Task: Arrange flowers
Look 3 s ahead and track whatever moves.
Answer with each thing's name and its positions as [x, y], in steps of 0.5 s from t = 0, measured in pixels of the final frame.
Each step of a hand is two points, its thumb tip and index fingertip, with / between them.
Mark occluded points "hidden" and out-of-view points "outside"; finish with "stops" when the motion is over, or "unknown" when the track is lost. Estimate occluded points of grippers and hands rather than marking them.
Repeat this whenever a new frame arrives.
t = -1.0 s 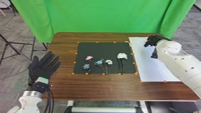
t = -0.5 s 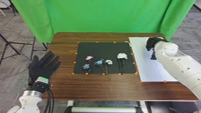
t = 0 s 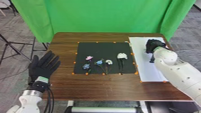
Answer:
light blue flower: hidden [132, 56] [129, 61] [128, 65] stops
left hand: [36, 56]/[51, 51] [33, 54]/[48, 50] [32, 54]/[47, 49] [31, 54]/[46, 49] [30, 54]/[45, 50] [25, 54]/[40, 49] [17, 55]/[33, 49]
right hand: [149, 51]/[147, 52] [138, 54]/[137, 55] [131, 60]/[130, 62] [129, 64]/[128, 65] [130, 58]/[131, 55] [138, 51]/[139, 41] [138, 49]/[137, 36]

